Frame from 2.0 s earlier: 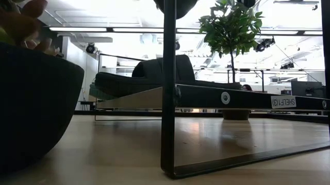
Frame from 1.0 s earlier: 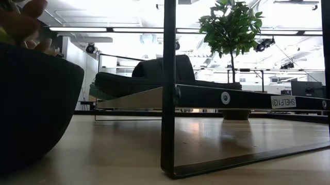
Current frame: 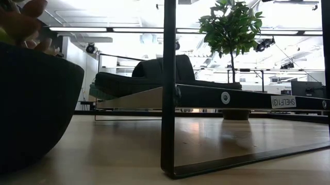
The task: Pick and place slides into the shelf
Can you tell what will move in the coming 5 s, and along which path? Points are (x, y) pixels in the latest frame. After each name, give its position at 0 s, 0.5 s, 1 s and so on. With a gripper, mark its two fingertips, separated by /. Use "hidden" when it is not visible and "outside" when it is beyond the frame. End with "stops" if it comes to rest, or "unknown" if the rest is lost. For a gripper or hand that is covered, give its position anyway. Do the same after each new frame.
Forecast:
black slide sandal: hidden hidden hidden hidden hidden hidden hidden (212, 5) (212, 9) (214, 15) (210, 19)

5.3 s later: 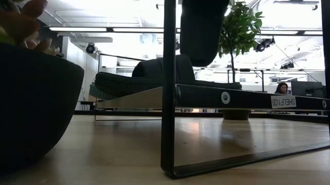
black slide sandal: (204, 20) (192, 16) (185, 13) (179, 11) (177, 10) (185, 10) (203, 7) (211, 4) hidden hidden hidden

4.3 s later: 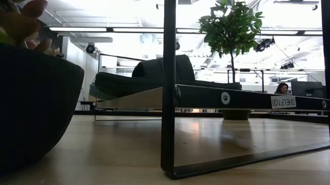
robot's right gripper: outside outside outside outside outside outside outside outside outside outside (316, 2)/(316, 7)

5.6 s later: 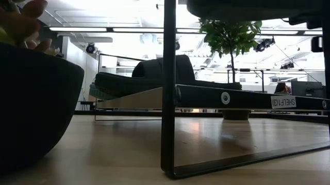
black slide sandal: (253, 4) (253, 4) (253, 9) (253, 18) (244, 24) (236, 30) (228, 38) (218, 45) (211, 49) (207, 54) (211, 57)
robot's right gripper: (300, 10)/(300, 14) (290, 12)/(290, 17) (287, 20)/(288, 24) (292, 33)/(293, 38) (287, 43)/(288, 48) (281, 41)/(282, 46) (274, 47)/(275, 52) (267, 50)/(268, 55) (267, 57)/(268, 62) (260, 53)/(264, 65) (266, 52)/(272, 70)

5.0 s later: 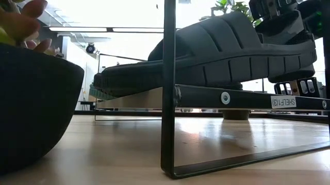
black slide sandal: (211, 57) (211, 60) (210, 62) (209, 65) stops
robot's right gripper: (266, 52)/(272, 70) (262, 59)/(270, 82) (264, 67)/(273, 90) (267, 70)/(276, 91) (273, 84)/(280, 97) (267, 27)/(269, 43) outside outside outside (288, 9)/(288, 9) (288, 11)/(288, 11)

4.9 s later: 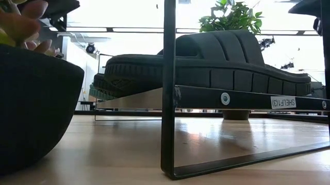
robot's left gripper: outside outside (83, 16)/(83, 16) (80, 24)/(80, 24) stops
robot's right gripper: (288, 12)/(288, 12) (288, 10)/(288, 10) (288, 13)/(288, 13) (289, 13)/(289, 13) outside outside outside outside (261, 20)/(261, 20) (261, 40)/(261, 40) (260, 44)/(260, 44)

